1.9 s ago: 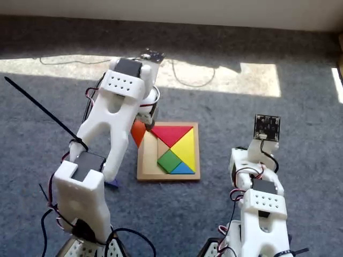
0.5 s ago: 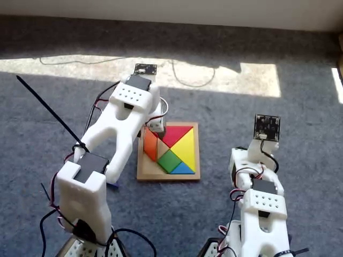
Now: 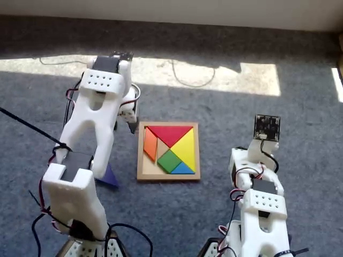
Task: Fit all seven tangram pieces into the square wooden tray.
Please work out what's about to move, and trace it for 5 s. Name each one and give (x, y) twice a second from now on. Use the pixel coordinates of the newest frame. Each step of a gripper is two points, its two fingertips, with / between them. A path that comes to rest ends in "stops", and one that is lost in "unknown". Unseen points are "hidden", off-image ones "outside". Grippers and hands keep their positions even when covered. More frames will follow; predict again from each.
purple triangle piece: (107, 175) (107, 175) (107, 175) (108, 175) hidden hidden hidden (155, 137) (173, 140) stops
left gripper: (133, 133)/(115, 130) (115, 158)/(96, 153) (115, 179)/(89, 176) (115, 181)/(96, 178) (125, 173)/(110, 172) (141, 161)/(128, 164) (153, 149)/(140, 155) (162, 140)/(148, 148) (170, 136)/(156, 146) (120, 119)/(107, 130) (90, 149)/(78, 159)
right gripper: (240, 149)/(249, 150) (240, 149)/(249, 150) (240, 149)/(249, 150) (240, 149)/(249, 150) (240, 149)/(249, 150) (240, 149)/(249, 150) (240, 149)/(249, 150) (240, 149)/(249, 150) (240, 149)/(249, 150) (239, 157)/(248, 158) (214, 145)/(222, 143)

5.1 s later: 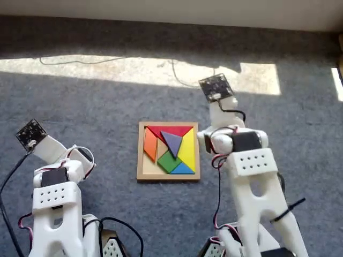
purple triangle piece: (172, 142) (171, 142) (170, 145) (169, 150) (167, 156) (166, 160) (166, 159) (166, 158) (165, 159) (162, 163) (159, 167)
right gripper: (208, 142)/(216, 140) (182, 139)/(189, 137) (177, 141)/(184, 138) (171, 147)/(177, 144) (164, 154)/(171, 150) (160, 159)/(166, 154) (164, 156)/(171, 152) (169, 154)/(175, 151) (171, 154)/(177, 150) (168, 157)/(175, 153) (166, 159)/(173, 155)

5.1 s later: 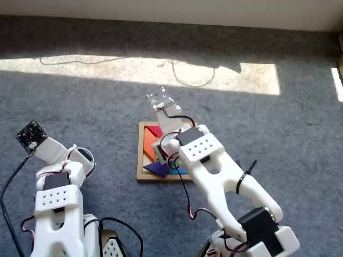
left gripper: (87, 154)/(76, 164) (87, 154)/(76, 164) (87, 154)/(76, 164) (87, 154)/(76, 164) (87, 154)/(76, 164) (88, 155)/(77, 165) (89, 157)/(78, 167) (89, 158)/(79, 168) (97, 163)/(85, 170) (105, 169)/(93, 174) (108, 180)/(96, 180)
right gripper: (165, 160)/(172, 156) (169, 165)/(175, 161) (170, 167)/(176, 163) (163, 172)/(169, 167) (155, 176)/(162, 172) (168, 170)/(175, 167) (186, 162)/(194, 159) (204, 154)/(213, 152) (211, 165)/(221, 165) (216, 178)/(225, 179) (216, 181)/(226, 182)

